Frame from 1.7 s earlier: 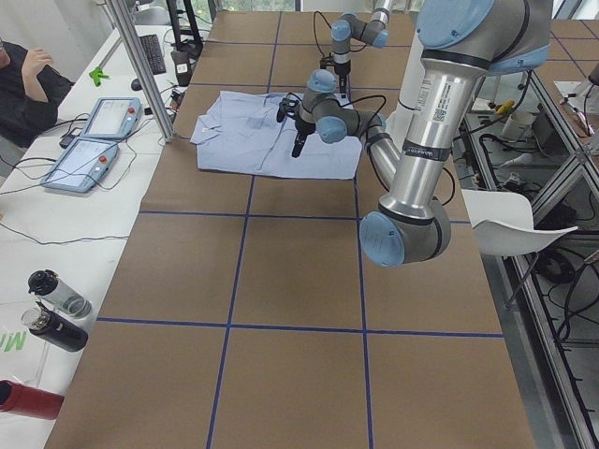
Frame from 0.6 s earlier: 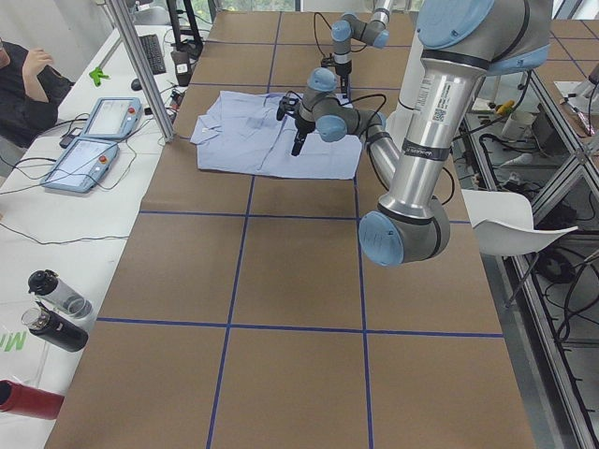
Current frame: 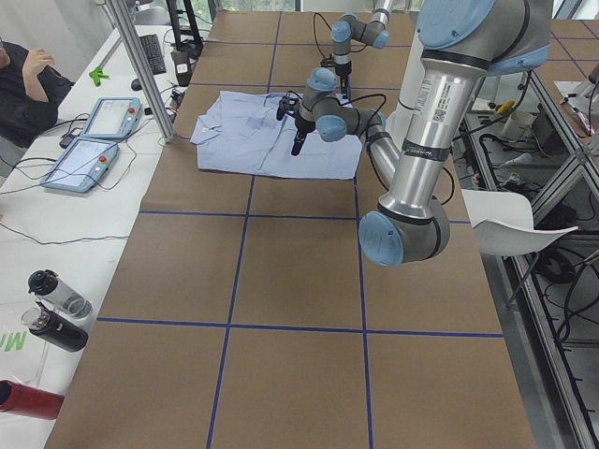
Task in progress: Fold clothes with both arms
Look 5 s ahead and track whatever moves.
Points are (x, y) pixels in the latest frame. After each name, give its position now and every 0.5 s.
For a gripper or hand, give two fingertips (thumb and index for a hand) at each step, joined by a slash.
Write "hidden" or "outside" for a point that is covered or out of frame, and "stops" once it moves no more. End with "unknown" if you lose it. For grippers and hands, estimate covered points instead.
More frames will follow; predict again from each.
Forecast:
hand on the left: (40, 53)/(53, 60) (40, 53)/(53, 60) (40, 53)/(53, 60) (40, 53)/(53, 60) (39, 53)/(52, 61) (37, 52)/(50, 58) (35, 51)/(47, 56) (36, 55)/(48, 60) (58, 90)/(67, 98) (66, 99)/(75, 106) (70, 99)/(80, 105)
robot's left gripper: (294, 155)/(300, 137) (294, 155)/(300, 137) (294, 156)/(300, 137) (309, 163)/(311, 144) (343, 173)/(339, 155) (355, 178)/(350, 164) (355, 179)/(351, 168) (354, 181)/(351, 171) stops
robot's right gripper: (346, 99)/(346, 95) (346, 98)/(346, 97) (347, 96)/(347, 96) (346, 93)/(346, 93) (343, 91)/(343, 91) stops

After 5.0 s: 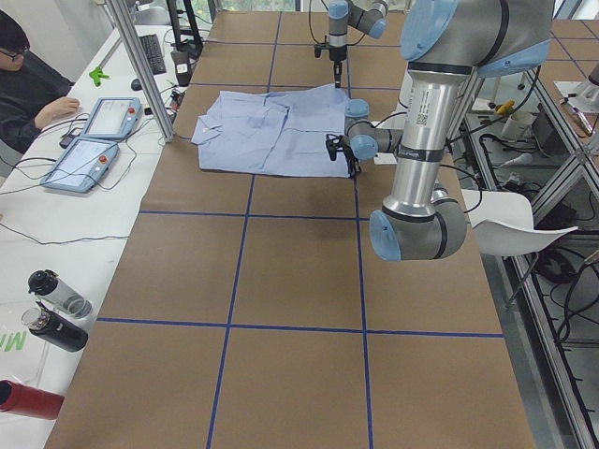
light blue shirt: (276, 133) (275, 132) (275, 130) (274, 129) (281, 130) (287, 132) (291, 136) (295, 139) (293, 139) stops
robot's left gripper: (353, 178)/(351, 173) (352, 175)/(351, 174) (346, 168)/(346, 168) (350, 156)/(350, 156) (356, 156)/(356, 156) (371, 152)/(371, 152) (379, 152)/(379, 152) (369, 157)/(369, 157) (361, 160)/(361, 160) (361, 162)/(361, 162) (362, 167)/(362, 167)
robot's right gripper: (339, 89)/(339, 89) (339, 89)/(339, 89) (338, 88)/(338, 88) (340, 83)/(340, 83) (345, 75)/(345, 75) (352, 68)/(352, 68) (355, 67)/(355, 67) (348, 70)/(348, 70) (342, 70)/(342, 70) stops

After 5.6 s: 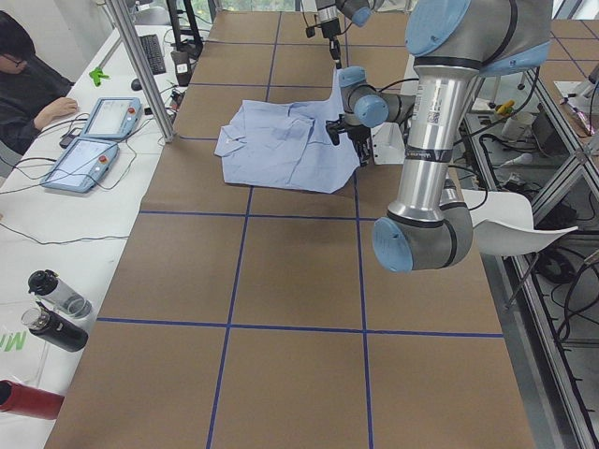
light blue shirt: (290, 141) (286, 141) (281, 141) (276, 139) (270, 137) (267, 137) (265, 137) (264, 138) stops
hand on the left: (67, 99)/(78, 107) (68, 100)/(78, 107) (69, 99)/(78, 106) (69, 96)/(78, 103) (70, 93)/(79, 100) (70, 92)/(79, 99) (70, 92)/(79, 98) (68, 90)/(75, 96) (65, 88)/(72, 94) stops
robot's left gripper: (363, 166)/(363, 166) (356, 156)/(355, 156) (336, 149)/(336, 149) (308, 146)/(308, 146) (284, 143)/(284, 143) (263, 148)/(263, 148) (250, 155)/(250, 154) (242, 165)/(242, 165) (237, 168)/(237, 168) (232, 172)/(232, 172) (230, 173)/(230, 173)
robot's right gripper: (340, 70)/(340, 70) (337, 69)/(338, 69) (325, 69)/(325, 69) (305, 65)/(305, 65) (287, 61)/(287, 61) (276, 62)/(276, 61) (266, 69)/(266, 69) (259, 75)/(259, 75) (254, 77)/(254, 77) (250, 80)/(250, 80) (248, 81)/(249, 81)

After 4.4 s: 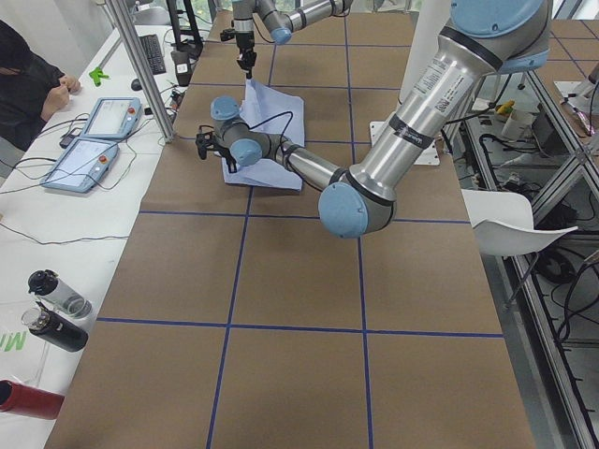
light blue shirt: (263, 140) (263, 142) (263, 143) (263, 145) (263, 145) (263, 145) (263, 145) (266, 143) (283, 134) (301, 125) (317, 116)
robot's left gripper: (233, 171)/(233, 171) (231, 173)/(231, 173) (230, 171)/(230, 170) (229, 173)/(229, 163) (229, 173)/(227, 152) (232, 169)/(230, 148) stops
robot's right gripper: (251, 79)/(251, 79) (249, 81)/(249, 81) (247, 82)/(248, 81) (247, 81)/(253, 77) (267, 81)/(274, 76) (292, 97)/(297, 90) (297, 105)/(301, 98) (300, 103)/(301, 101) (305, 98)/(305, 98) (339, 86)/(339, 86) (367, 85)/(367, 84)

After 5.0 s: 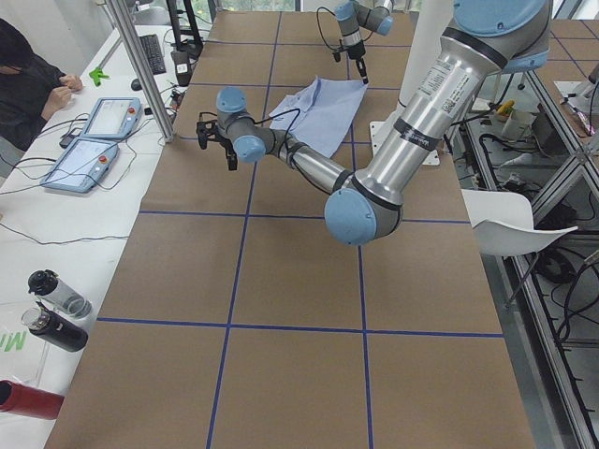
light blue shirt: (317, 116) (319, 118) (319, 119) (317, 120) (317, 120) (317, 120) (317, 120) (312, 123) (304, 128) (297, 130) (289, 131)
robot's left gripper: (232, 169)/(229, 148) (240, 164)/(238, 143) (281, 160)/(279, 140) (318, 160)/(312, 141) (326, 167)/(320, 150) (325, 169)/(320, 154) (322, 163)/(320, 158) (309, 160)/(309, 160) (273, 158)/(273, 158) (242, 153)/(242, 152) (229, 144)/(228, 144)
robot's right gripper: (366, 85)/(366, 85) (369, 84)/(368, 82) (335, 78)/(335, 74) (317, 72)/(318, 69) (315, 70)/(316, 68) (315, 70)/(315, 68) (314, 69)/(315, 67) (313, 67)/(313, 65) stops

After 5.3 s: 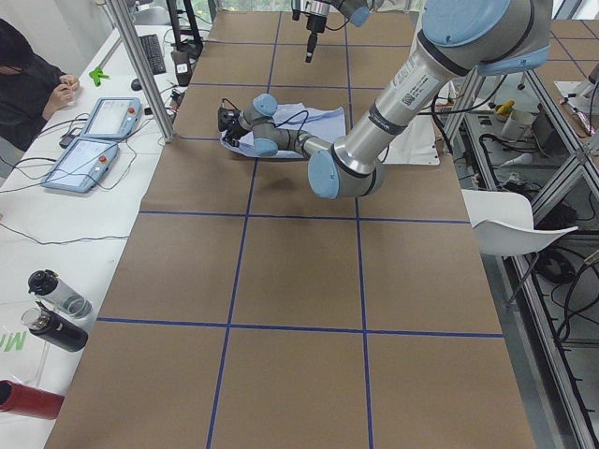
robot's left gripper: (225, 140)/(225, 140) (220, 139)/(220, 139) (215, 140)/(214, 126) (225, 151)/(224, 130) (243, 154)/(243, 134) (257, 151)/(258, 129) (259, 151)/(260, 130) (261, 153)/(262, 132) stops
robot's right gripper: (308, 64)/(309, 62) (308, 64)/(309, 62) (305, 67)/(306, 64) (298, 76)/(298, 71) (285, 92)/(283, 82) (285, 115)/(281, 102) (289, 126)/(285, 112) (290, 127)/(286, 112) (291, 126)/(287, 111) (289, 123)/(285, 108) (288, 116)/(284, 101)

